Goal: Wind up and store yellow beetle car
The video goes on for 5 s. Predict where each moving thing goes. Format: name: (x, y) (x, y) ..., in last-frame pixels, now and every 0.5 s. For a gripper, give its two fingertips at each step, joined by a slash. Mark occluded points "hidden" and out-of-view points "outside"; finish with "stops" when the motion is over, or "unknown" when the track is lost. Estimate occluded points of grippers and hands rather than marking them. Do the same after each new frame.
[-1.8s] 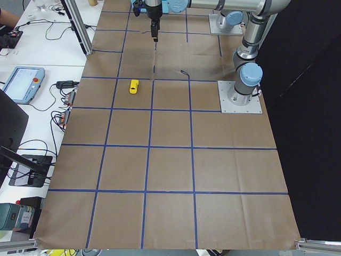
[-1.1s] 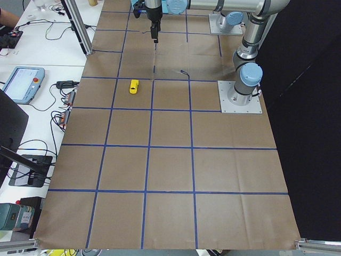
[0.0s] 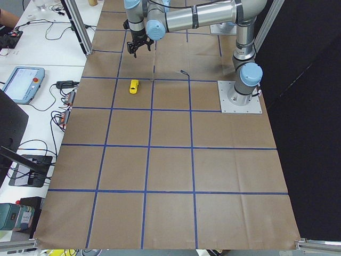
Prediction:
robot's left gripper: (136, 57)/(149, 51) (128, 67)/(142, 65) (126, 78)/(140, 78) (126, 82)/(139, 82) (127, 83)/(139, 84) (128, 85)/(139, 85) (131, 85)/(137, 85) (131, 80)/(136, 81) stops

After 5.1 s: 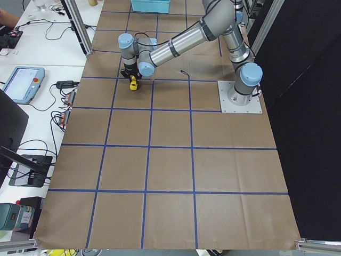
yellow beetle toy car: (134, 83) (134, 84) (133, 84) (133, 85) (133, 87) (132, 88) (132, 90) stops
robot's left gripper: (132, 82)/(137, 82) (132, 83)/(137, 83) (131, 84)/(137, 84) (131, 84)/(137, 84) (131, 86)/(136, 87) (130, 87)/(136, 88) (130, 89)/(136, 89) (130, 90)/(136, 90) (130, 91)/(136, 92) stops

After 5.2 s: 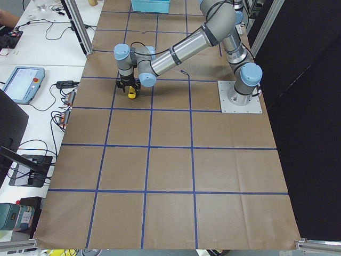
yellow beetle toy car: (132, 91) (137, 66) hidden hidden hidden hidden hidden hidden hidden hidden hidden
robot's left gripper: (126, 92)/(136, 92) (124, 81)/(138, 80) (132, 62)/(145, 55) (141, 47)/(149, 37) (146, 43)/(149, 33) stops
robot's right gripper: outside outside outside outside outside outside outside outside outside (150, 4)/(139, 5) (151, 11)/(140, 11)

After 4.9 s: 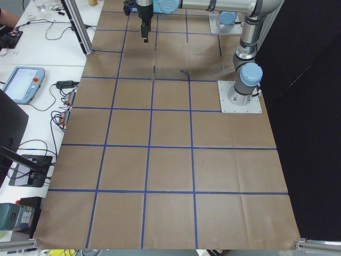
robot's left gripper: (147, 42)/(149, 31) (146, 42)/(149, 31) (146, 42)/(149, 32) (146, 42)/(149, 31) (147, 42)/(149, 31) (150, 42)/(152, 32) (157, 44)/(160, 34) stops
robot's right gripper: (150, 10)/(140, 9) (153, 16)/(143, 16) (152, 16)/(143, 15) (149, 15)/(144, 15) (145, 9)/(140, 8) outside outside outside outside (155, 3)/outside outside

